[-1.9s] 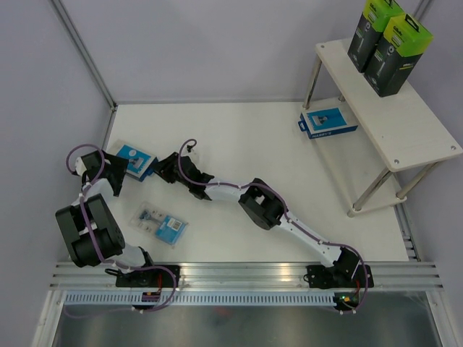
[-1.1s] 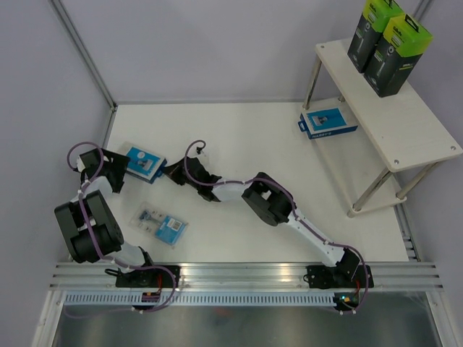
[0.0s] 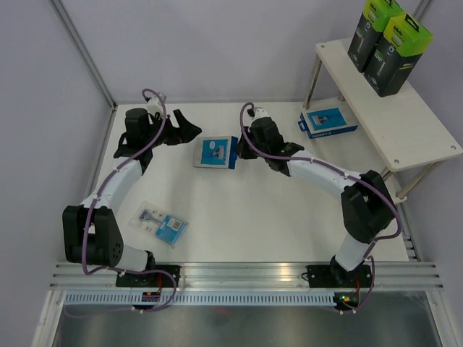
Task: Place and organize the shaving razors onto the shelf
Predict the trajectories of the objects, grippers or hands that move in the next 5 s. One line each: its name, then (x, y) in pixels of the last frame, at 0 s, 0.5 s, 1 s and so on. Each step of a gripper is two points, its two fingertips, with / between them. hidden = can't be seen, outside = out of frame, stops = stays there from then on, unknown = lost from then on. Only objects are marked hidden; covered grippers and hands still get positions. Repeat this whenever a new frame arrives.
blue razor box: (216, 153) (248, 156) (234, 177) (241, 180) (239, 185) (239, 183) (239, 174) (237, 144) (223, 124) (224, 121) (227, 120)
robot's left gripper: (184, 131)/(200, 130) (196, 128)/(207, 137) (210, 138)/(212, 158) (230, 153)/(228, 175) (242, 163)/(238, 181) (245, 173)/(243, 181) (245, 162)/(246, 170) (230, 125)/(235, 128) (202, 109)/(207, 105) (202, 113)/(203, 107) (208, 116)/(208, 110)
robot's right gripper: (236, 149)/(236, 149) (246, 152)/(246, 152) (243, 161)/(243, 161) (243, 167)/(243, 167) (244, 170)/(244, 170) (244, 169)/(246, 167) (259, 155)/(277, 148) (263, 147)/(283, 150) (254, 140)/(268, 146) (248, 132)/(257, 142) (241, 129)/(246, 138)

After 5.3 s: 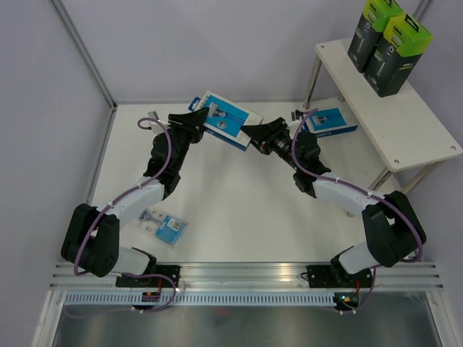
blue razor box: (229, 120) (228, 123) (224, 129) (224, 132) (224, 133) (225, 135) (245, 143) (249, 145) (262, 142) (298, 142) (321, 140)
robot's left gripper: (207, 114)/(208, 108) (193, 120)/(196, 108) (183, 120)/(186, 117) (188, 127)/(190, 126) (190, 130)/(190, 130) (190, 131)/(190, 131) (213, 142)/(213, 142) (230, 138)/(230, 138) (253, 138)/(253, 138) (290, 137)/(290, 137) (316, 138)/(316, 138)
robot's right gripper: (242, 128)/(244, 132) (248, 124)/(251, 127) (242, 131)/(245, 133) (242, 133)/(245, 135) (242, 133)/(245, 135) (242, 134)/(245, 135) (259, 141)/(265, 144) (280, 153)/(290, 156) (297, 148)/(309, 151) (315, 138)/(333, 145) (324, 139)/(344, 145)

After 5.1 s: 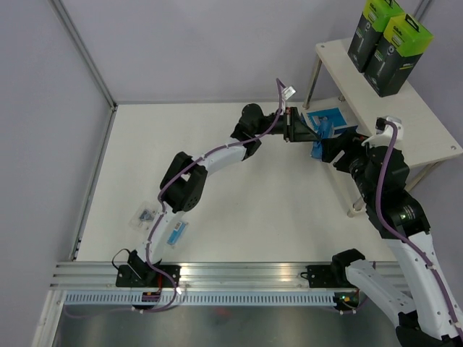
blue razor box: (323, 140) (343, 140) (346, 159) (346, 151) (346, 147) stops
robot's left gripper: (321, 138)/(321, 138) (336, 140)/(336, 140) (322, 162)/(322, 162) (321, 159)/(321, 159) (322, 153)/(322, 153) (321, 152)/(321, 152) (318, 150)/(318, 150) (319, 149)/(319, 149) (320, 148)/(321, 147) (308, 164)/(313, 158) (288, 155)/(294, 148)
robot's right gripper: (324, 139)/(345, 145) (325, 144)/(346, 150) (315, 146)/(340, 153) (311, 147)/(336, 153) (310, 147)/(335, 152) (310, 146)/(335, 152) (308, 146)/(334, 151) (307, 144)/(333, 150) (308, 144)/(333, 150) (307, 144)/(333, 150) (299, 143)/(324, 148)

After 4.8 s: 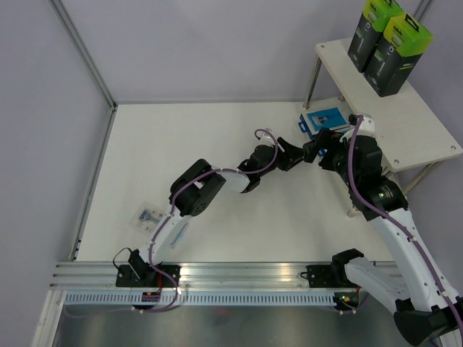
clear razor blister pack: (159, 223) (159, 223) (159, 223) (159, 223) (159, 223) (159, 223) (161, 221) (181, 194) (209, 173) (233, 172) (244, 171)
robot's left gripper: (302, 158)/(308, 151) (249, 154)/(258, 148) (180, 186)/(197, 172) (148, 223)/(162, 204) (148, 232)/(159, 216) (154, 226)/(161, 215) (157, 222)/(159, 220) (166, 204)/(167, 203) (206, 171)/(208, 170) (232, 169)/(233, 170) (244, 165)/(245, 165)
robot's right gripper: (305, 145)/(330, 150) (293, 137)/(316, 139) (276, 143)/(296, 143) (272, 145)/(290, 145) (270, 150)/(290, 150) (273, 151)/(293, 153) (277, 150)/(298, 152) (279, 146)/(300, 149) (259, 150)/(275, 149) (251, 149)/(265, 149) (248, 160)/(263, 160)

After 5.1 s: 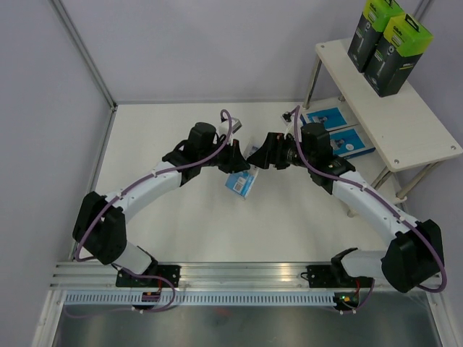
clear razor blister pack: (246, 170) (249, 162) (252, 164) (258, 161) (277, 161) (296, 162) (300, 157) (300, 150) (302, 147) (305, 146) (307, 151)
robot's left gripper: (247, 166)/(249, 166) (249, 160)/(250, 160) (251, 162)/(253, 162) (254, 159)/(257, 160) (228, 145)/(247, 145) (235, 165)/(245, 155) (255, 168)/(259, 155) (271, 164)/(274, 152) (279, 156)/(279, 148) (283, 155)/(283, 150) (286, 152)/(286, 148)
robot's right gripper: (248, 159)/(262, 159) (259, 157)/(269, 159) (257, 156)/(265, 158) (262, 157)/(262, 157) (281, 157)/(281, 157) (300, 161)/(300, 161) (304, 158)/(304, 158) (304, 151)/(304, 151) (305, 149)/(305, 149) (309, 148)/(309, 148) (308, 154)/(313, 162)

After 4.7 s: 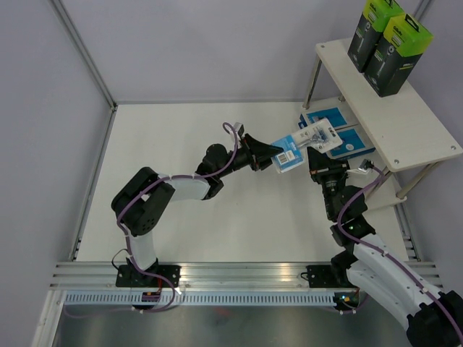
clear razor blister pack: (307, 146) (311, 153) (325, 164) (343, 177) (357, 179) stops
robot's left gripper: (283, 154)/(283, 150) (289, 152)/(289, 148) (306, 169)/(308, 166) (323, 171)/(325, 169) (342, 176)/(344, 174) (344, 180)/(352, 176) (341, 181)/(352, 178) (331, 186)/(344, 184) (334, 185)/(341, 184) (334, 182)/(341, 180) (312, 185)/(320, 183)
robot's right gripper: (309, 148)/(309, 148) (313, 160)/(320, 169) (312, 157)/(325, 164) (309, 153)/(326, 155) (322, 156)/(341, 160) (325, 156)/(346, 161) (324, 157)/(345, 162) (323, 157)/(344, 162) (321, 157)/(342, 163) (320, 155)/(341, 162) (305, 143)/(329, 148)

